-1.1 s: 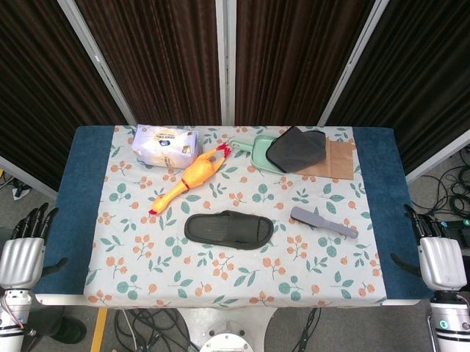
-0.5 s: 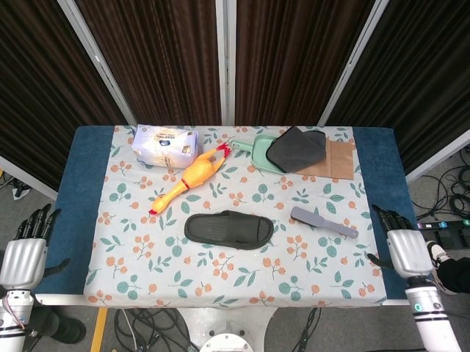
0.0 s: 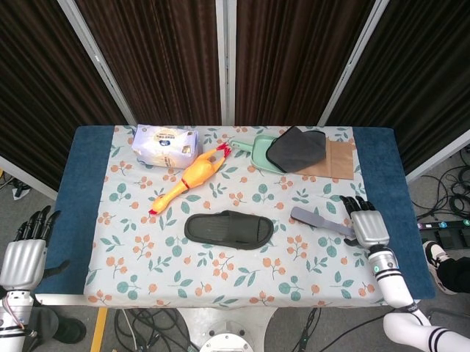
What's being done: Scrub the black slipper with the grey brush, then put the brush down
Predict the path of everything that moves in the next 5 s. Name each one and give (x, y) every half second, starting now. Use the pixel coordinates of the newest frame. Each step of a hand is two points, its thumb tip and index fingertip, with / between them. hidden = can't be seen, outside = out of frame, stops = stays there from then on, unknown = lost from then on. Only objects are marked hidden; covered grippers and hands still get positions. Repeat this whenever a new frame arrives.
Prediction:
grey brush: (323, 222) (325, 216) (324, 219) (324, 219) (324, 219) (322, 220) (318, 215) (306, 216) (282, 212) (267, 217) (270, 217)
left robot hand: (69, 261)/(60, 211) (69, 260)/(60, 210) (68, 260)/(58, 210) (67, 262)/(57, 211) (65, 262)/(54, 212) (64, 263)/(52, 213) (69, 261)/(56, 210) (105, 251)/(102, 200) (174, 241)/(193, 197) (201, 244)/(224, 207) (208, 245)/(229, 211)
right robot hand: (344, 240)/(340, 196) (342, 221)/(337, 178) (339, 230)/(332, 190) (336, 232)/(332, 213) (329, 234)/(328, 214) (323, 232)/(326, 216) (318, 225)/(323, 214) (309, 224)/(312, 212) (288, 219)/(287, 207) (274, 223)/(271, 211) (277, 223)/(273, 211)

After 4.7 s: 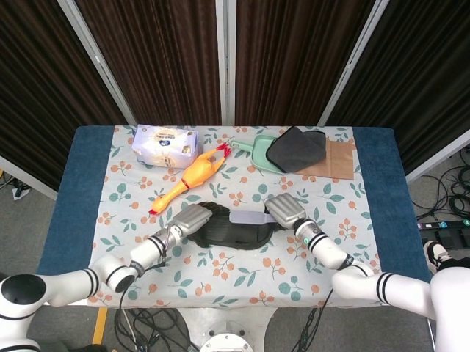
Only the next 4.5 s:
grey brush: (263, 218) (275, 216) (273, 221) (270, 226) (279, 221) (265, 223) (300, 212) (319, 209) stops
left robot hand: (208, 246)/(230, 211) (208, 245)/(228, 211) (208, 245)/(227, 211) (208, 245)/(227, 211) (207, 245)/(225, 211) (206, 245)/(225, 211) (207, 243)/(227, 206) (193, 232)/(210, 189) (142, 223)/(147, 175) (99, 227)/(95, 177)
right robot hand: (269, 224)/(267, 212) (281, 222)/(278, 211) (280, 227)/(276, 215) (278, 231)/(272, 219) (286, 226)/(280, 214) (273, 228)/(266, 216) (306, 219)/(303, 207) (323, 218)/(318, 197) (333, 222)/(327, 184) (354, 220)/(352, 177)

